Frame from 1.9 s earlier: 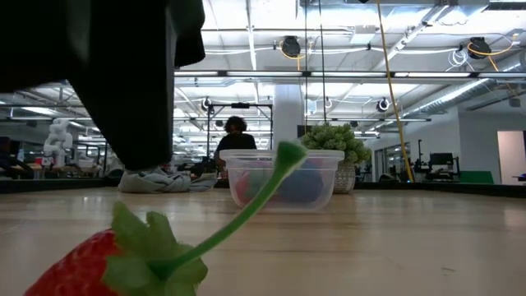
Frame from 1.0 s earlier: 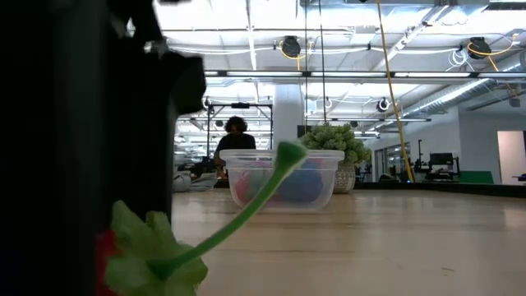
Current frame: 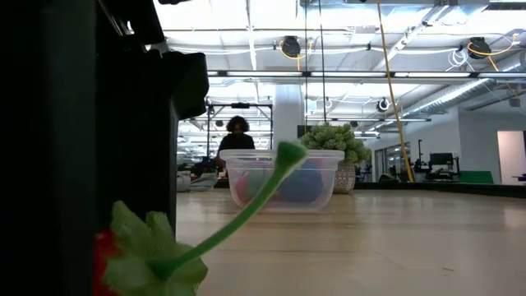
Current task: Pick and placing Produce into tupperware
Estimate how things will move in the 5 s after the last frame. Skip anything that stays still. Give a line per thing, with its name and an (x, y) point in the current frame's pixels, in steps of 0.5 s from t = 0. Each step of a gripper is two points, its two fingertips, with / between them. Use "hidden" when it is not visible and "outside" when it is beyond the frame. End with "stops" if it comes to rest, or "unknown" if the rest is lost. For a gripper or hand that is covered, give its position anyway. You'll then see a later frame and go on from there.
red strawberry with long green stem: (113, 273) (121, 265) (122, 258) (138, 190) (181, 103) (213, 82) (237, 100) (261, 119) (277, 146) (279, 166) (273, 179)
robot's left gripper: (139, 289)/outside (126, 294)/outside (142, 279)/outside (151, 217)/(125, 218) (188, 104)/(181, 92) (218, 80)/(216, 74) (245, 90)/(245, 87) (273, 110)/(274, 108) (278, 146)/(280, 145) (281, 159)/(284, 159) (278, 170)/(280, 171)
robot's right gripper: outside outside outside outside outside/(364, 1) outside/(380, 5) outside outside outside stops

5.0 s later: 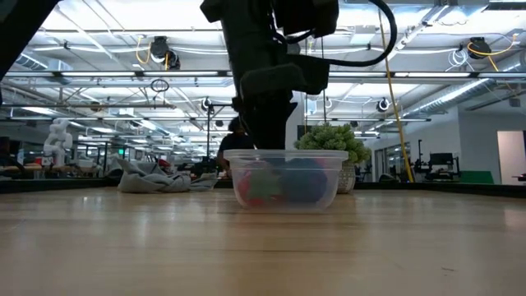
robot's left gripper: (278, 170)/(280, 171) (278, 170)/(280, 171) (278, 170)/(280, 171) (278, 169)/(281, 171) (279, 164)/(285, 168) (271, 157)/(275, 160) (272, 158)/(276, 160) (270, 158)/(278, 160) (270, 156)/(279, 159) (253, 85)/(257, 81) outside

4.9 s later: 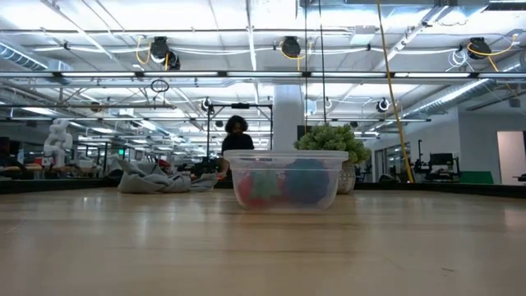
robot's left gripper: outside outside outside (136, 39)/(137, 31) (159, 53)/(159, 44) (147, 68)/(147, 58) (139, 68)/(131, 55) (153, 94)/(149, 86) (147, 91)/(139, 80) (149, 79)/(144, 70) (141, 113)/(137, 104)
robot's right gripper: outside outside outside outside (412, 1)/(401, 17) (430, 7)/(420, 23) (438, 19)/(419, 38) (428, 24)/(413, 40) (435, 8)/(416, 27) (428, 15)/(412, 31) (441, 12)/(423, 30)

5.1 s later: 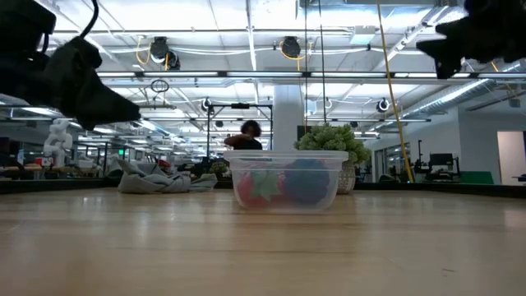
robot's left gripper: (141, 115)/(139, 107) (143, 124)/(142, 118) (145, 94)/(144, 87) (133, 94)/(129, 86) stops
robot's right gripper: (437, 23)/(419, 40) (424, 56)/(409, 69) (422, 57)/(408, 70) (423, 51)/(408, 64) (423, 59)/(407, 70) (410, 82)/(399, 90) (399, 95)/(394, 103) stops

